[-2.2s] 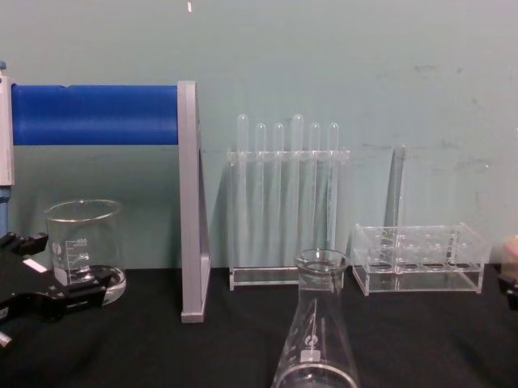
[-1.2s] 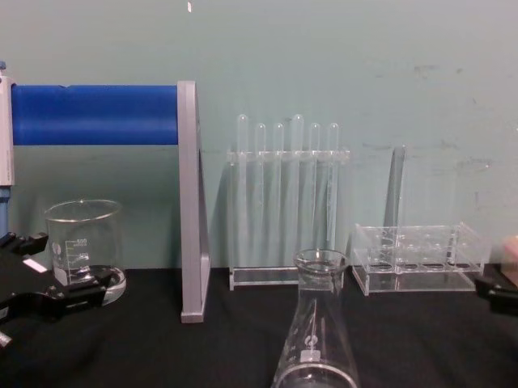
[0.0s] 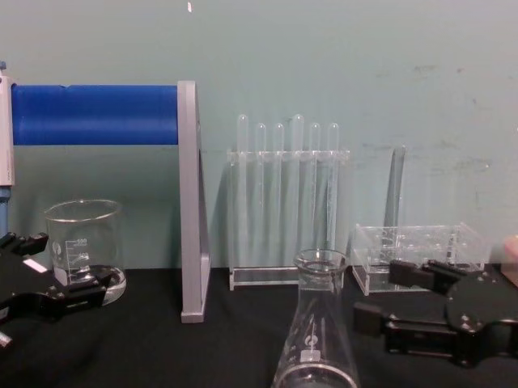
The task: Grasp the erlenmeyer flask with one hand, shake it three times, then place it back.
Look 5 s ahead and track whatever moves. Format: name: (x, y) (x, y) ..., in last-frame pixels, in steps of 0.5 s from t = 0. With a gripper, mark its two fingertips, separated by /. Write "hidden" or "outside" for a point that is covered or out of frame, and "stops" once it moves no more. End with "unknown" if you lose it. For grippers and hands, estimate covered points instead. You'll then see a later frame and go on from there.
glass erlenmeyer flask: (316, 349) (316, 349) (316, 349) (316, 349) (316, 349) (316, 349) (316, 349) (317, 349) (318, 347) (363, 294) (436, 206)
robot's right gripper: (356, 311)/(391, 268) (316, 302)/(353, 265) (292, 298)/(331, 263) (281, 298)/(322, 264) (282, 297)/(325, 262) (283, 299)/(325, 264) (283, 298)/(324, 264) (291, 290)/(315, 270) (294, 288)/(313, 272) (316, 226)/(339, 218) (418, 129)/(449, 124)

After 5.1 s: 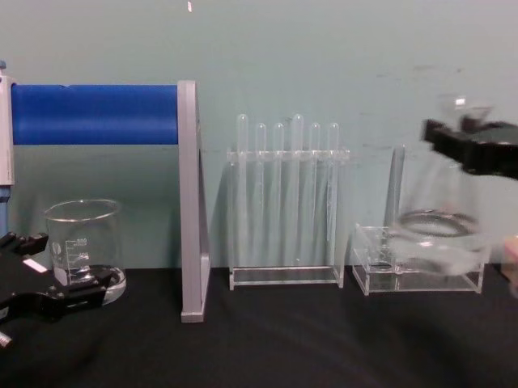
glass erlenmeyer flask: (446, 194) (514, 193) (420, 208) (340, 220) (382, 207) (421, 196) (381, 202) (342, 208) (372, 203) (459, 201) (477, 205)
robot's right gripper: (433, 126)/(464, 122) outside (434, 137)/(465, 132) (301, 153)/(329, 144) (353, 134)/(383, 127) (508, 126)/outside (481, 128)/(516, 123) (332, 139)/(363, 130) (349, 136)/(381, 129) (496, 135)/outside (498, 138)/outside

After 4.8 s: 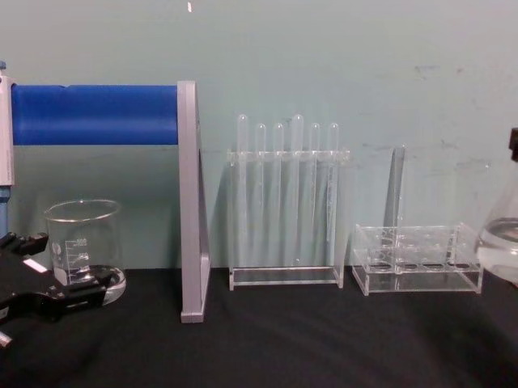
glass erlenmeyer flask: (516, 200) (396, 213) (317, 219) (418, 214) (516, 209) (471, 214) (353, 229) (344, 239) (338, 268) (327, 304) (316, 330)
robot's right gripper: outside (376, 146)/(408, 139) (298, 151)/(329, 143) (403, 139)/(436, 133) outside (448, 146)/(482, 139) (334, 162)/(364, 153) (325, 168)/(353, 159) (321, 199)/(347, 188) (306, 236)/(330, 222) (291, 272)/(313, 255)

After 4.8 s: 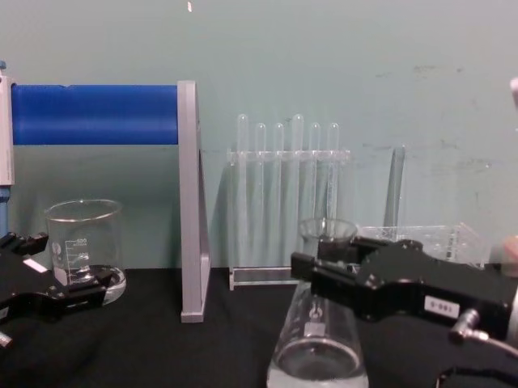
glass erlenmeyer flask: (321, 322) (309, 343) (307, 347) (305, 352) (304, 355) stops
robot's right gripper: (297, 257)/(320, 242) (285, 281)/(307, 264) (281, 288)/(302, 270) (280, 293)/(301, 276) (280, 296)/(301, 279) (278, 297)/(299, 281) (277, 298)/(298, 282) (277, 299)/(299, 283) (268, 310)/(308, 279) stops

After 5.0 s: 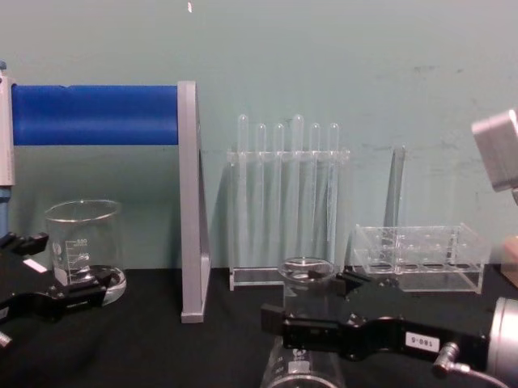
robot's right gripper: (264, 312)/(310, 276) (272, 323)/(317, 285) (311, 336)/(354, 294) (370, 297)/(418, 264) (382, 249)/(440, 231) (399, 247)/(462, 238) (401, 278)/(463, 269) (399, 286)/(461, 276) stops

